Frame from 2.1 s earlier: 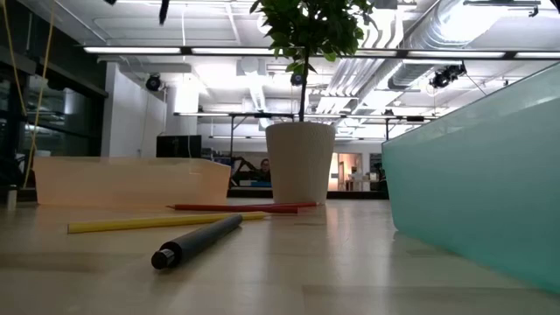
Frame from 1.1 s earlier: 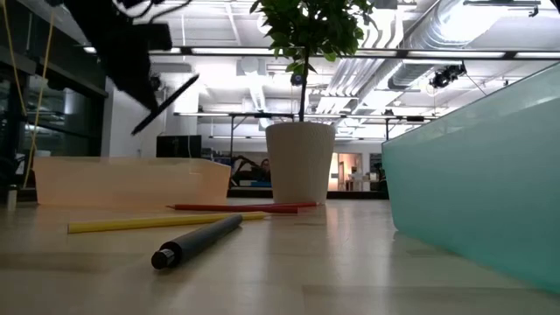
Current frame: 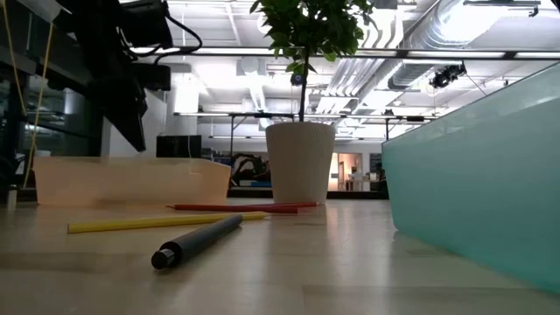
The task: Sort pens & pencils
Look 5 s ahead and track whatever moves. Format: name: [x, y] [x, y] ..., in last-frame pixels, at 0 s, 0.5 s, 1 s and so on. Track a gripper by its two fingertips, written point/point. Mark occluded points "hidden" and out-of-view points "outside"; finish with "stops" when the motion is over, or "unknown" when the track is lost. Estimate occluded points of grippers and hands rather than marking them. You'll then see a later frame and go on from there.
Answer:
robot's left gripper: [143, 151]/[141, 151] [175, 85]/[173, 79] [164, 14]/[158, 1] outside outside outside [167, 115]/[175, 97] [185, 151]/[198, 135] [203, 194]/[218, 184] [215, 204]/[231, 196] [209, 212]/[226, 205]

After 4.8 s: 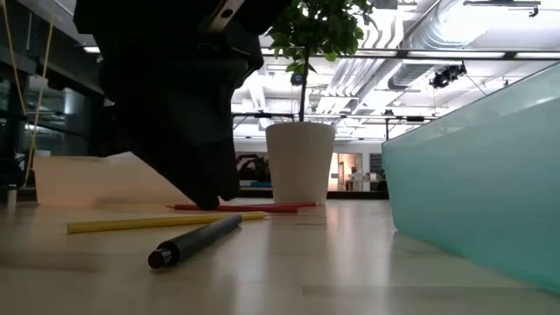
robot's left gripper: [220, 206]/[236, 198] [206, 213]/[222, 207] [201, 215]/[215, 209] [209, 212]/[224, 204] [211, 148]/[223, 144] [215, 146]/[226, 145] [225, 141]/[236, 139] [215, 140]/[232, 134] [212, 140]/[235, 134] [190, 191]/[217, 189] [210, 188]/[237, 185]

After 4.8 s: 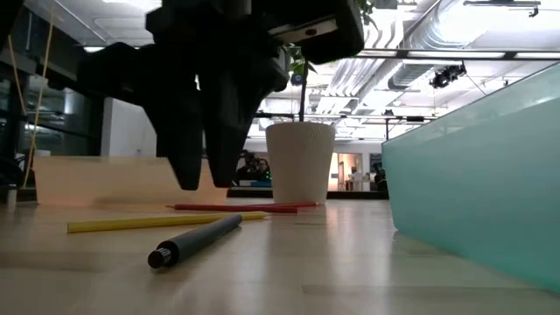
dark grey pen: [197, 240] [197, 240] [48, 243] stops
yellow pencil: [167, 221] [167, 221] [138, 216] [124, 214] stops
robot's left gripper: [194, 188]/[220, 186] [208, 200]/[234, 198] [209, 239]/[237, 240] [173, 192]/[194, 195] [136, 181]/[155, 185] [137, 125]/[153, 126] [162, 47]/[175, 42] [2, 40]/[9, 35] outside/[17, 119] [87, 148]/[110, 145] [87, 188]/[113, 186]

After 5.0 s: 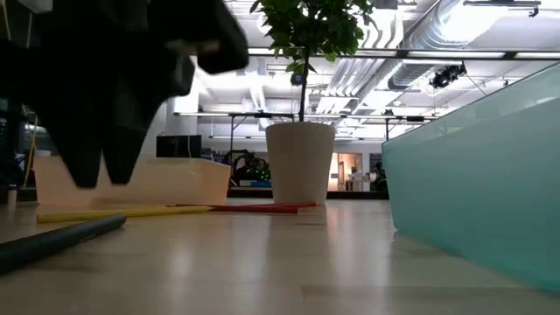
dark grey pen: [48, 243] [48, 243] [48, 243] [48, 243] [48, 243] [48, 243] [48, 242] [46, 238] [44, 235] [42, 234] [39, 232]
robot's left gripper: [87, 188]/[113, 186] [81, 206]/[108, 204] [77, 206]/[103, 205] [75, 206]/[101, 205] [75, 206]/[102, 205] [74, 206]/[101, 205] [76, 206]/[103, 205] [95, 221]/[123, 219] [82, 221]/[109, 221] [76, 212]/[102, 213] [67, 210]/[92, 212]

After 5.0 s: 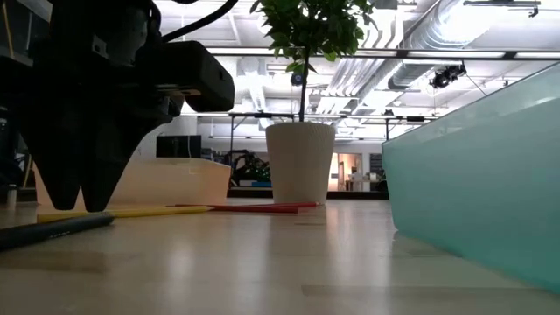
dark grey pen: [39, 232] [39, 232] [39, 232] [42, 232] [46, 231] [50, 231] [54, 231] [58, 231] [60, 232] [60, 217] [59, 180]
robot's left gripper: [67, 210]/[92, 212] [64, 209]/[89, 212] [47, 218]/[72, 221] [46, 232]/[72, 235] [62, 233]/[77, 235] [70, 233]/[81, 234] [81, 234]/[90, 234] [85, 234]/[93, 234] [91, 234]/[100, 234] [93, 232]/[102, 232] [92, 190]/[100, 190]

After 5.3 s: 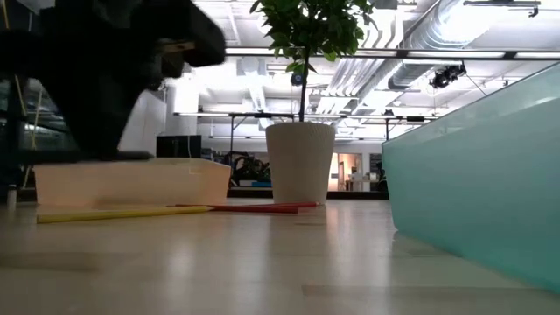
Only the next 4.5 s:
dark grey pen: [58, 157] [103, 127] [142, 116] [158, 111] [160, 113] [154, 116] [151, 118] hidden hidden hidden
robot's left gripper: [99, 162]/[106, 161] [137, 130]/[144, 129] [163, 118]/[168, 118] [170, 110]/[173, 110] [172, 116]/[175, 116] [163, 120]/[164, 120] [161, 121]/[160, 121] [161, 121]/[159, 121] [167, 105]/[163, 105] outside

